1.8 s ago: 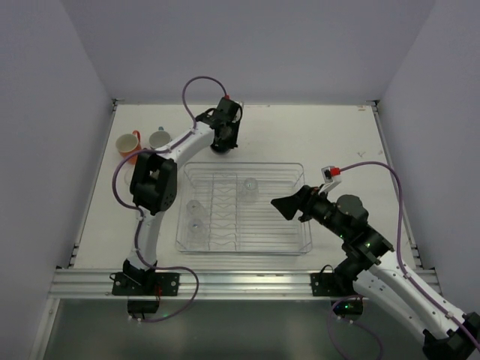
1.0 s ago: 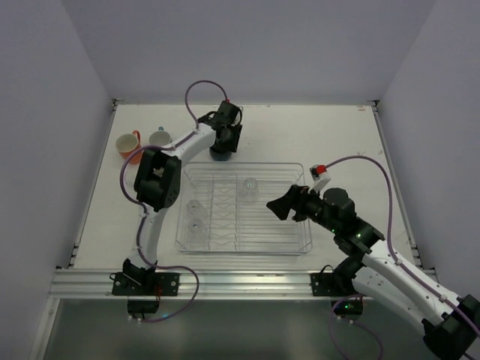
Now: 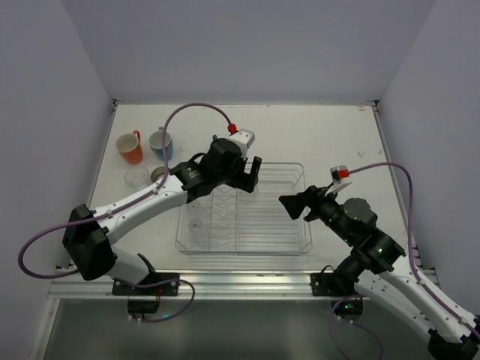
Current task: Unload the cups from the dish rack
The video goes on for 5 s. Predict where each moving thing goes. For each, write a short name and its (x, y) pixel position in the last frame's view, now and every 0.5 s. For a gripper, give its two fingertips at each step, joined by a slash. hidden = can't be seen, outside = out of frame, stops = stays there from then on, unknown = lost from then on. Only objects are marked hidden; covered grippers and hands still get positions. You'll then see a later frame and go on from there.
clear glass cup: (250, 190) (250, 190) (250, 190) (250, 190) (259, 186) (271, 184) (274, 187) (267, 165) (261, 136) (264, 139) (265, 147)
robot's left gripper: (234, 170)/(257, 180) (244, 180)/(265, 190) (243, 180)/(262, 190) (247, 179)/(258, 185) (256, 163)/(267, 169) (261, 177)/(268, 184) (259, 176)/(268, 188) (206, 155)/(231, 167) (175, 172)/(204, 182) (178, 174)/(206, 184) (181, 174)/(207, 184)
robot's right gripper: (280, 197)/(295, 194) (280, 199)/(296, 197) (280, 200)/(296, 198) (281, 200)/(297, 198) (273, 197)/(282, 195) (269, 197)/(271, 192) (272, 197)/(272, 196) (268, 175)/(268, 175) (253, 131)/(253, 131) (262, 149)/(262, 149) (260, 153)/(261, 153)

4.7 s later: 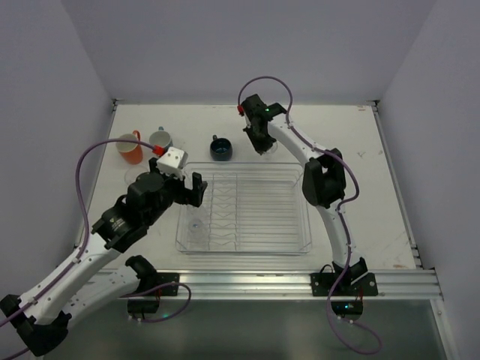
clear glass cup: (195, 211) (195, 211) (195, 211) (195, 211) (195, 211) hidden hidden hidden (217, 179) (236, 180) (249, 174)
robot's left gripper: (179, 173)/(206, 183) (182, 175)/(208, 184) (183, 177)/(209, 186) (191, 189)/(212, 195) (185, 198)/(205, 200) (186, 201)/(205, 203) (189, 202)/(203, 204) (188, 180)/(203, 180) (201, 171)/(213, 173) (224, 175)/(233, 178) (225, 170)/(240, 177)
robot's right gripper: (262, 152)/(263, 152) (257, 154)/(260, 153) (245, 152)/(263, 144) (247, 116)/(271, 108) (259, 160)/(278, 154) (260, 172)/(278, 166) (260, 173)/(278, 167) (254, 179)/(265, 177) (239, 187)/(242, 182) (238, 188)/(237, 185) (247, 186)/(247, 186)

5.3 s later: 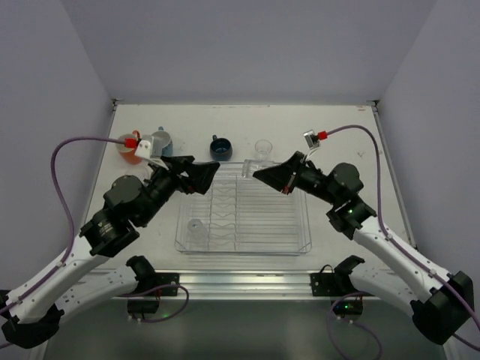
clear glass cup: (257, 169) (285, 147) (289, 138) (276, 140) (264, 142) stops
robot's left gripper: (195, 157)/(219, 163) (178, 176)/(206, 183) (178, 177)/(205, 186) (174, 175)/(201, 184) (174, 176)/(201, 184) (174, 176)/(201, 184) (180, 178)/(207, 186) (192, 191)/(211, 198) (189, 218)/(207, 226) (183, 223)/(202, 231) (189, 225)/(204, 232)
robot's right gripper: (255, 173)/(255, 173) (288, 136)/(289, 136) (277, 131)/(278, 131) (255, 136)/(256, 136) (256, 143)/(257, 143) (258, 147)/(259, 146) (250, 143)/(260, 140) (251, 125)/(269, 121) (266, 156)/(282, 152) (265, 161)/(280, 157) (264, 165)/(279, 161)

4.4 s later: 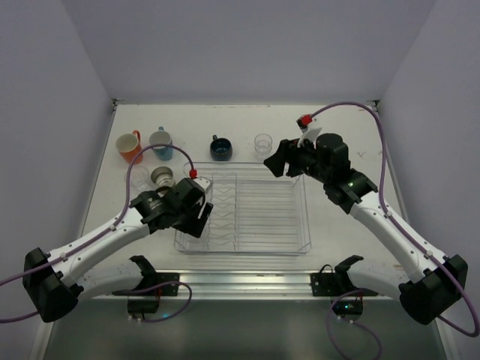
clear glass cup: (197, 230) (197, 230) (212, 214) (228, 197) (241, 186) (242, 183) (249, 183) (249, 150) (254, 130) (259, 134) (264, 138)
robot's left gripper: (182, 222)/(201, 230) (187, 224)/(204, 232) (190, 221)/(203, 226) (206, 184)/(218, 189) (230, 185)/(238, 191) (229, 180)/(235, 187) (237, 180)/(243, 187) (202, 169)/(224, 181) (176, 173)/(203, 183) stops
robot's right gripper: (265, 161)/(281, 157) (264, 164)/(279, 160) (263, 168)/(276, 164) (257, 179)/(261, 175) (254, 186)/(254, 180) (261, 188)/(262, 181) (250, 194)/(250, 193) (241, 160)/(242, 159) (252, 131)/(253, 130) (261, 140)/(262, 140) (259, 141)/(260, 140)

